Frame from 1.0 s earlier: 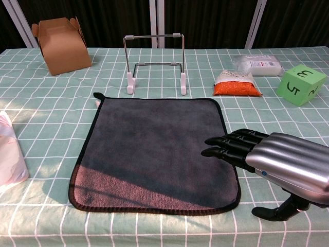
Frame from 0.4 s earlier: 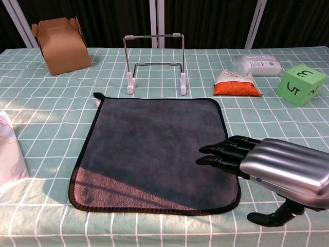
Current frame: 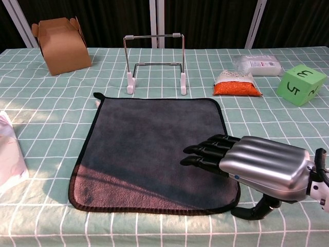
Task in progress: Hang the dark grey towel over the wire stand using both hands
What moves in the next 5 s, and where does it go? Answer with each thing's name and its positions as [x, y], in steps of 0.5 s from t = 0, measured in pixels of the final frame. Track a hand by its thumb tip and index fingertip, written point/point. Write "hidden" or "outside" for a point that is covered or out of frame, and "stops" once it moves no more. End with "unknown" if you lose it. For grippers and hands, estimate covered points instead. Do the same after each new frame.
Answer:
dark grey towel with blue underside: [156, 153] [156, 153] [155, 152] [153, 150] [147, 137] [139, 108] [136, 95] [138, 92] [142, 86] [145, 80] [153, 66]
left robot hand: outside outside outside outside outside [53, 143]/[52, 131] [81, 137]/[75, 124] [88, 124]/[78, 117] [81, 109]/[73, 110] [81, 81]/[74, 82] [105, 43]/[98, 42]
right robot hand: [232, 211]/[181, 163] [219, 192]/[175, 161] [211, 178]/[193, 173] [206, 154]/[200, 160] [183, 109]/[176, 113] [140, 44]/[133, 45] [134, 22]/[128, 23] [141, 17]/[135, 17] [160, 9]/[154, 8] [192, 10]/[186, 8] [216, 4]/[211, 3]

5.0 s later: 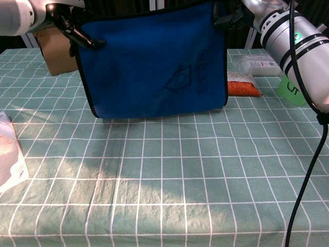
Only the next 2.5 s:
dark grey towel with blue underside: [153, 67] [156, 51] [154, 36] [150, 36] [150, 62] [149, 62]
right robot hand: [216, 4]/[211, 3] outside outside outside outside [226, 23]/[221, 1]

